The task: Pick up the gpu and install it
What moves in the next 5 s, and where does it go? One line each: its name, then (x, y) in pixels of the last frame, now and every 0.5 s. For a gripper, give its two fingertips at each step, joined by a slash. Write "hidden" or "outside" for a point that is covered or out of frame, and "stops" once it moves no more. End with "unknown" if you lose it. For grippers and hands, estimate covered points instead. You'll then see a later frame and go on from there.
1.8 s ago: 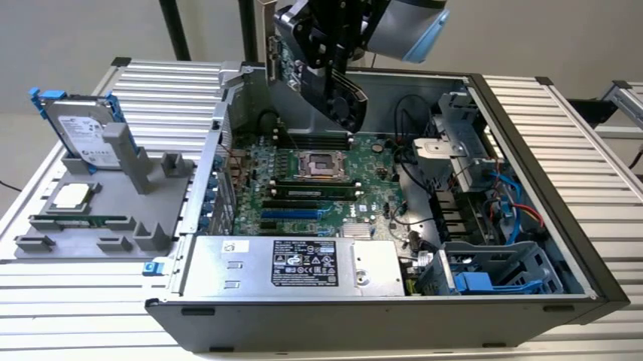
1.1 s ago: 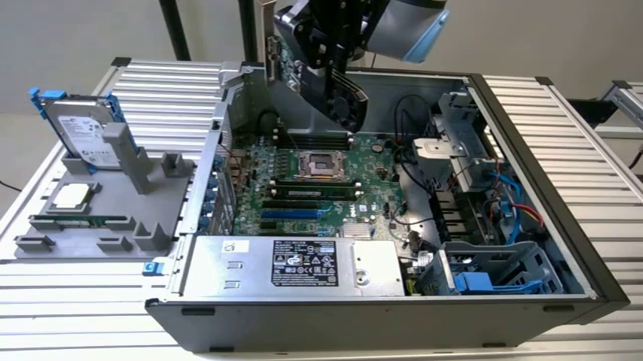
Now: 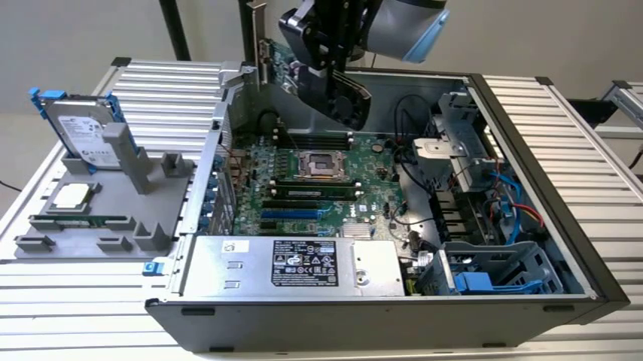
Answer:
gripper: (326, 89)/(326, 89) (326, 89)/(326, 89) (327, 89)/(327, 89) (330, 89)/(330, 89) (331, 89)/(331, 89) (333, 89)/(333, 89) (334, 90)/(334, 90) stops

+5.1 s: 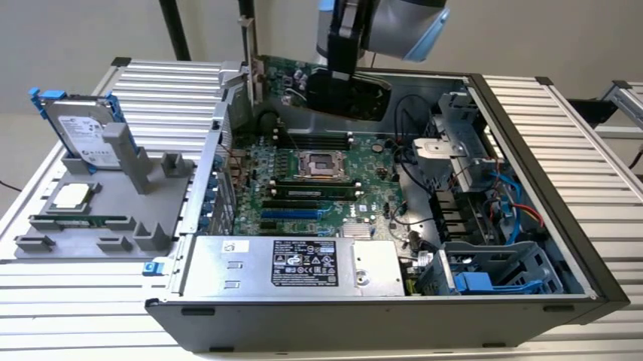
graphics card with black cooler: (320, 86) (321, 87) (321, 87) (322, 88) (322, 89) (322, 89) (322, 90) (324, 92) (325, 94) (327, 96) (328, 99)
gripper: (339, 90)/(339, 90) (340, 90)/(340, 90) (341, 90)/(341, 90) (341, 91)/(341, 91) (341, 91)/(341, 91) (341, 91)/(341, 91) (341, 94)/(341, 94) (341, 96)/(341, 96) (343, 97)/(343, 97) (345, 99)/(345, 99) (347, 101)/(347, 101)

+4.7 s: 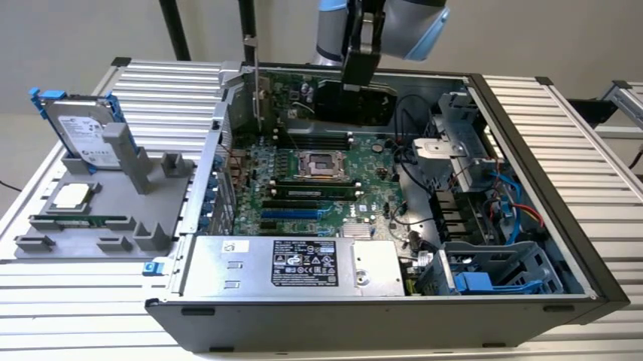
graphics card with black cooler: (328, 97) (328, 100) (329, 102) (330, 105) (330, 107) (331, 110) (331, 112) (331, 114) (331, 117) stops
gripper: (346, 100)/(346, 100) (347, 102)/(347, 102) (348, 105)/(348, 105) (348, 107)/(348, 107) (349, 110)/(349, 110) (349, 112)/(349, 112) (349, 115)/(349, 115) (349, 117)/(349, 117) (349, 120)/(349, 120) stops

